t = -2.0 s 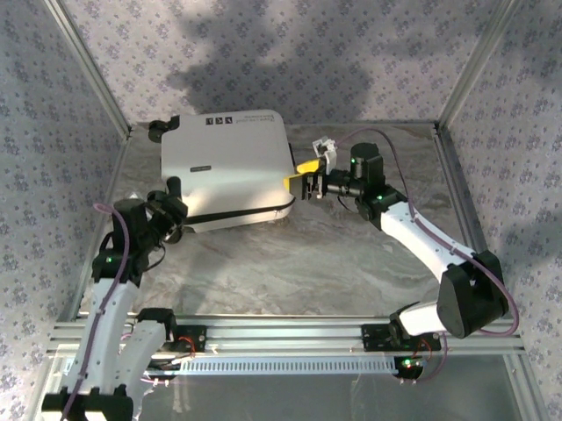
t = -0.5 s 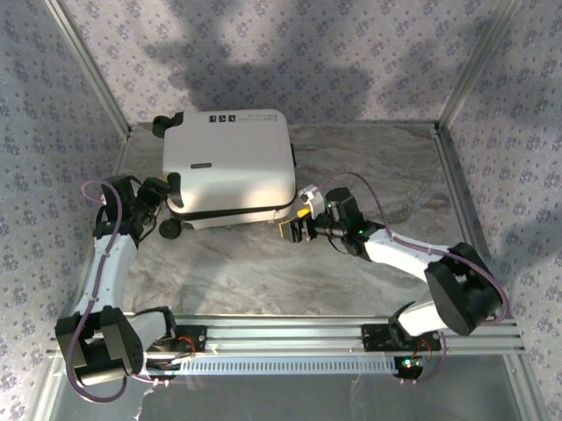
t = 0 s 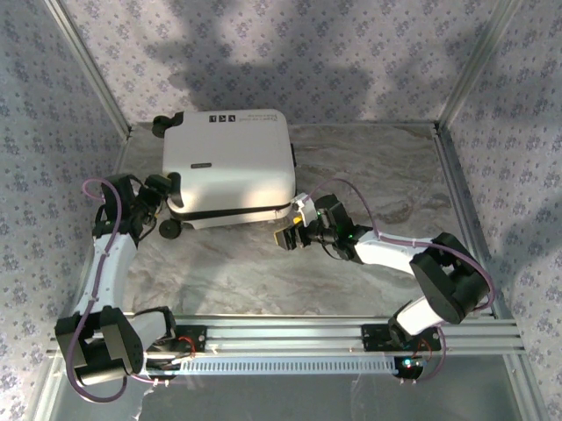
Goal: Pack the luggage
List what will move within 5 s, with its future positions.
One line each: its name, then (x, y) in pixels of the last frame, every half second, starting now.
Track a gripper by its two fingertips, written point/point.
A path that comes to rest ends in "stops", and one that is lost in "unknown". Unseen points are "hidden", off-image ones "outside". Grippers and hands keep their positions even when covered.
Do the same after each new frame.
white hard-shell suitcase: (227, 169) (235, 167) (245, 163) (245, 163) (245, 163) (246, 162) (247, 161) (251, 159) stops
robot's left gripper: (157, 206)/(166, 183) (159, 197)/(163, 185) (161, 187)/(164, 174) (167, 205)/(171, 183) (182, 207)/(186, 183) (183, 190)/(186, 169) (184, 185)/(185, 175) (188, 182)/(188, 171) stops
robot's right gripper: (276, 234)/(293, 222) (274, 237)/(293, 225) (282, 228)/(301, 217) (292, 218)/(312, 207) (295, 220)/(315, 209) (296, 223)/(316, 213) (298, 227)/(318, 218) (294, 219)/(311, 212) (296, 200)/(304, 198) (302, 197)/(302, 197) (311, 194)/(311, 194)

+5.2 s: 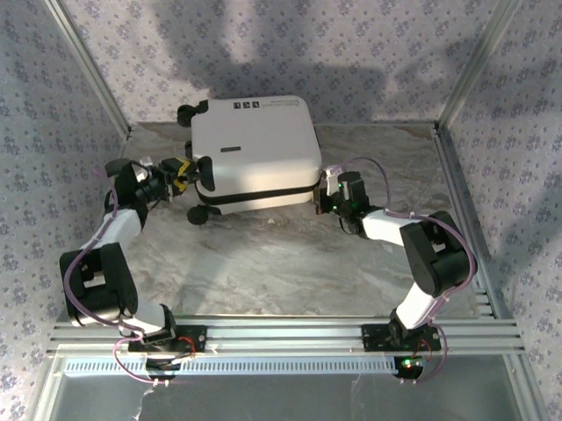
white hard-shell suitcase: (253, 155) (253, 152) (250, 151) (240, 153) stops
robot's left gripper: (188, 174)/(187, 164) (187, 164)/(186, 155) (184, 165)/(183, 156) (172, 165)/(170, 156) stops
robot's right gripper: (316, 191)/(316, 191) (316, 190)/(316, 190) (318, 185)/(318, 185) (321, 163)/(321, 162) (304, 195)/(308, 191) (299, 202)/(305, 198) (300, 193)/(302, 192) (297, 200)/(297, 199) (316, 176)/(316, 176) (305, 194)/(311, 190) (302, 198)/(308, 193)

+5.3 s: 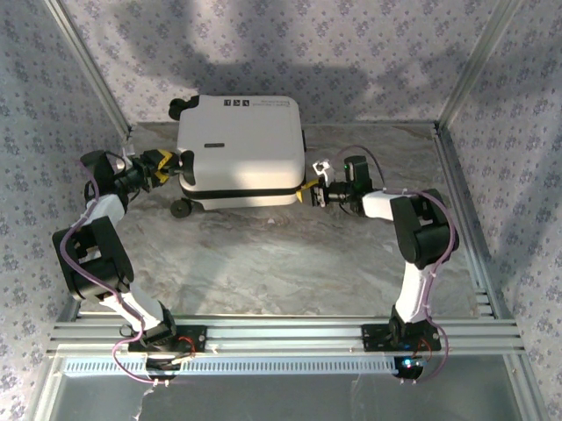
white hard-shell suitcase: (239, 153) (239, 153) (240, 153) (243, 162) (249, 161) (249, 162) (248, 164) (247, 167) (247, 166) (249, 161) (250, 155)
robot's left gripper: (171, 165)/(169, 156) (170, 165)/(169, 156) (170, 165)/(169, 156) (165, 167)/(165, 152) (176, 148)/(189, 139) (268, 154)/(291, 163) (290, 148)/(314, 164) (291, 163)/(313, 181) (284, 174)/(305, 188) (283, 173)/(303, 186) (273, 179)/(292, 193)
robot's right gripper: (297, 193)/(303, 188) (298, 193)/(299, 193) (302, 198)/(302, 198) (292, 224)/(292, 224) (312, 209)/(312, 209) (311, 209)/(312, 209) (311, 210)/(312, 210) (307, 220)/(307, 220) (307, 223)/(308, 223) (311, 208)/(311, 208) (312, 186)/(312, 186)

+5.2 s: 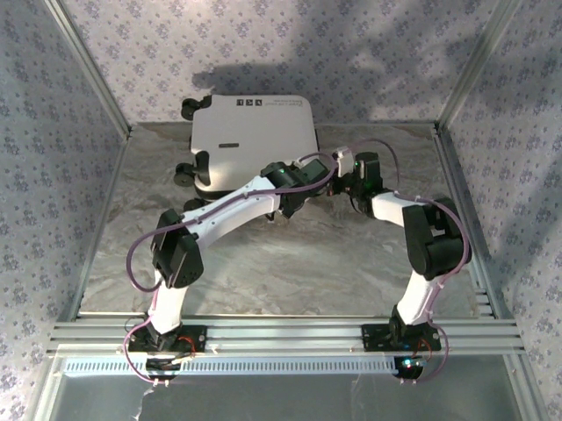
white hard-shell suitcase: (251, 153) (241, 163) (227, 184) (227, 184) (225, 184) (221, 182) (220, 179) (221, 179) (221, 182) (221, 188) (221, 188)
robot's left gripper: (265, 187)/(282, 202) (251, 172)/(273, 185) (250, 198)/(270, 214) (247, 202)/(267, 217) (246, 202)/(266, 217) (242, 200)/(262, 215) (240, 202)/(261, 213) (240, 204)/(260, 215) (234, 207)/(255, 217) (218, 210)/(240, 221) (238, 195)/(260, 208)
robot's right gripper: (321, 173)/(321, 173) (306, 197)/(307, 197) (276, 241)/(276, 241) (270, 246)/(270, 245) (264, 248)/(265, 246) (260, 245)/(261, 245) (275, 226)/(275, 226) (296, 197)/(296, 197) (306, 192)/(306, 192) (304, 218)/(304, 218) (299, 217)/(299, 217)

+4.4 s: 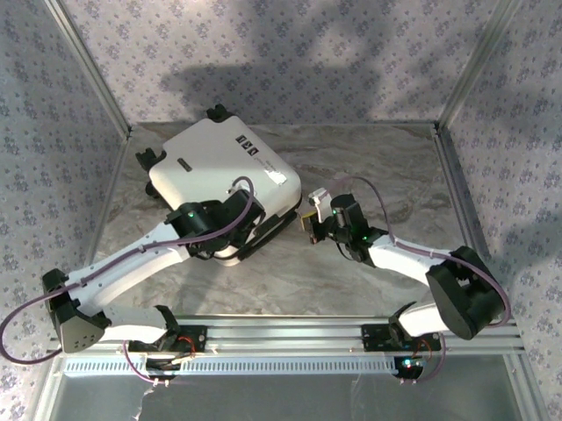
robot's left gripper: (219, 213)/(241, 224) (235, 197)/(257, 210) (239, 193)/(261, 206) (240, 192)/(262, 206) (240, 192)/(262, 206) (242, 193)/(263, 206) (256, 176)/(278, 191) (254, 187)/(276, 200) (253, 188)/(275, 200) (256, 181)/(279, 196) (274, 154)/(298, 167)
robot's right gripper: (303, 218)/(304, 218) (300, 218)/(300, 218) (301, 215)/(303, 213) (299, 218)/(307, 214) (295, 221)/(302, 216) (295, 212)/(295, 212) (289, 230)/(289, 230) (296, 232)/(296, 232) (306, 219)/(306, 219) stops

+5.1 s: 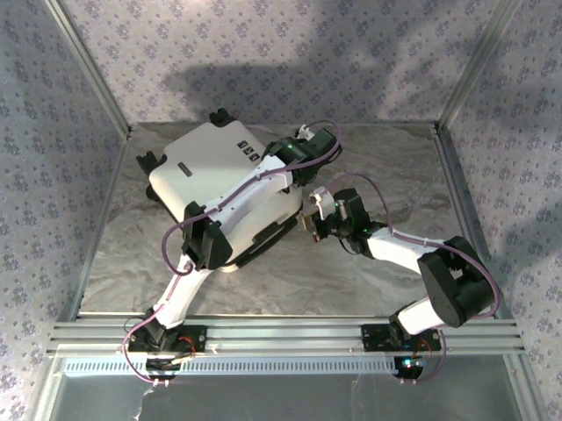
white hard-shell suitcase: (222, 192) (218, 196) (208, 203) (198, 209) (192, 212) stops
robot's left gripper: (270, 156)/(294, 169) (269, 169)/(289, 179) (257, 191)/(276, 203) (236, 198)/(258, 206) (231, 199)/(254, 204) (234, 198)/(255, 203) (234, 199)/(255, 204) (226, 203)/(251, 209) (145, 220)/(181, 210) (135, 236)/(168, 218) (138, 236)/(170, 218)
robot's right gripper: (305, 219)/(305, 219) (298, 231)/(298, 231) (279, 259)/(280, 259) (272, 259)/(272, 259) (275, 252)/(275, 251) (284, 241)/(284, 241) (283, 228)/(284, 228) (294, 212)/(303, 207) (299, 198)/(319, 191) (272, 197)/(289, 188) (249, 202)/(263, 193)

